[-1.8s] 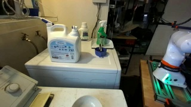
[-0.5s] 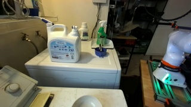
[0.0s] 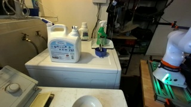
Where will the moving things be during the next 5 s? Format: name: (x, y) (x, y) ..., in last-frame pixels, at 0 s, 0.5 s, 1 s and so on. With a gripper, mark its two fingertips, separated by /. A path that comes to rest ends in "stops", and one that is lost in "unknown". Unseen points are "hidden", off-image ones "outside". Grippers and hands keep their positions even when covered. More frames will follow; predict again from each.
blue and white scrub brush: (37, 16) (37, 16) (37, 16) (37, 16) (37, 16) (37, 16) (37, 16) (37, 16) (37, 16) (36, 16) (36, 11)
gripper: (107, 12)/(110, 11) (105, 11)/(107, 9) (86, 5)/(80, 6) (72, 8)/(64, 9) (68, 8)/(59, 8) (55, 11)/(44, 10) (53, 13)/(43, 14) (53, 18)/(43, 19) (52, 22)/(44, 24) (48, 24)/(45, 24) (47, 21)/(43, 21)

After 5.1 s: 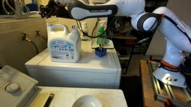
blue and white scrub brush: (36, 10) (34, 2) (38, 2) (59, 5) (69, 10) (78, 15) (86, 17) (86, 19) (89, 22) (91, 25) (92, 28)
gripper: (46, 17)/(43, 16) (48, 3)/(44, 2) outside outside (84, 6)/(81, 6) (87, 8)/(84, 7) (96, 8)/(94, 9) (94, 10)/(92, 12) (96, 13)/(95, 15) (95, 18)/(94, 21) (95, 20)/(95, 23)

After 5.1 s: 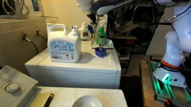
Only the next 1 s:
blue and white scrub brush: (92, 28) (94, 29) (92, 36)
gripper: (95, 20)/(95, 23) (97, 22)/(98, 25) (97, 23)/(98, 27)

